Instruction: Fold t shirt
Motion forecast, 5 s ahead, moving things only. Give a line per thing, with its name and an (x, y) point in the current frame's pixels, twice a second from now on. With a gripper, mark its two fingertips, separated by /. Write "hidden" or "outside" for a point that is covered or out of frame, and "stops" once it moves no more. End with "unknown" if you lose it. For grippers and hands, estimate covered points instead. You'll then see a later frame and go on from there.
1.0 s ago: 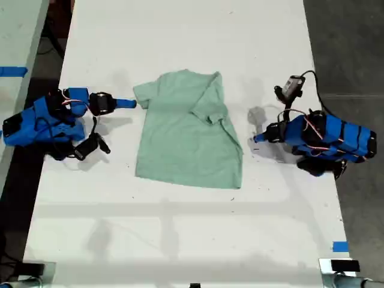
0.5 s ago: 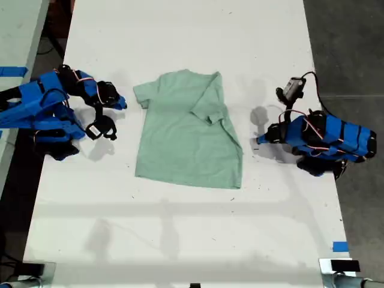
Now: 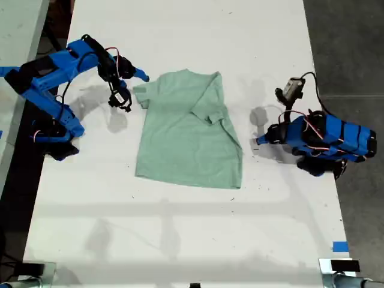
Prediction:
robot's left gripper: (132, 78)/(147, 74) (134, 95)/(135, 95) (163, 84)/(163, 84) (177, 106)/(192, 108) (156, 116)/(157, 115) (134, 129)/(135, 128) (133, 121)/(133, 120) (133, 121)/(134, 121) (135, 122)/(135, 121) (131, 138)/(131, 138) (129, 145)/(129, 145)

